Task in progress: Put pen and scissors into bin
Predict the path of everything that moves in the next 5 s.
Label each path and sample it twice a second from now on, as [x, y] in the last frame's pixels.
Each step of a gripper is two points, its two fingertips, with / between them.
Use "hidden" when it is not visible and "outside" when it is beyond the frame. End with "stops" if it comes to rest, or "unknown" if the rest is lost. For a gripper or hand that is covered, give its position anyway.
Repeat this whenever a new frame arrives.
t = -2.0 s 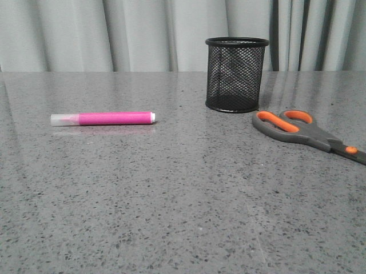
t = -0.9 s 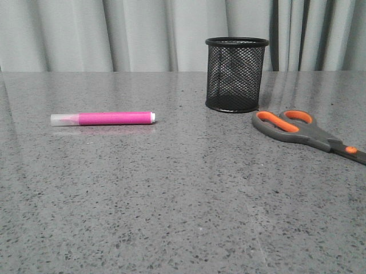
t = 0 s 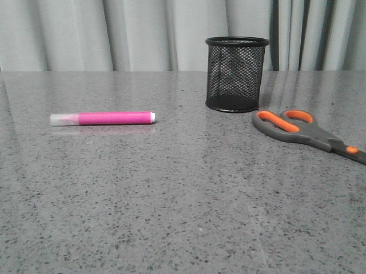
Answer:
pink pen: [103, 119] [103, 119] [103, 119] [103, 119] [103, 119] [108, 106] [115, 89] [121, 73] [196, 20] [253, 12] [234, 54]
robot's left gripper: outside outside outside outside [55, 51]/[60, 57] [116, 104]/[114, 118] [120, 118]/[117, 129] [137, 77]/[138, 78] outside outside [275, 14]/[295, 14]

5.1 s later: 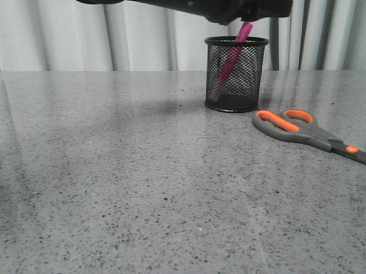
pink pen: [230, 62] [242, 64] stops
gray and orange scissors: [310, 134] [310, 134] [310, 134] [310, 134] [310, 134] [310, 134] [308, 134] [309, 94] [303, 27] [282, 4] [256, 11]
robot's left gripper: [270, 14]/[296, 13] outside outside outside outside stops
robot's right gripper: outside outside outside [326, 125]/[349, 121] [323, 145]/[341, 134] [322, 145]/[339, 133] [321, 149]/[336, 138] [328, 141]/[335, 136] outside outside outside

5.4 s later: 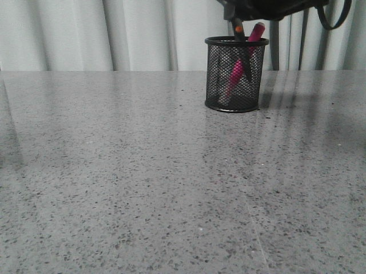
gray and orange scissors: [235, 17] [233, 26] [227, 31] [225, 33] [226, 35] stops
robot's right gripper: [231, 11]/[243, 11] [233, 18]/[245, 19] [218, 23]/[230, 23] [217, 25]/[229, 24] [212, 21]/[234, 20] outside outside outside stops

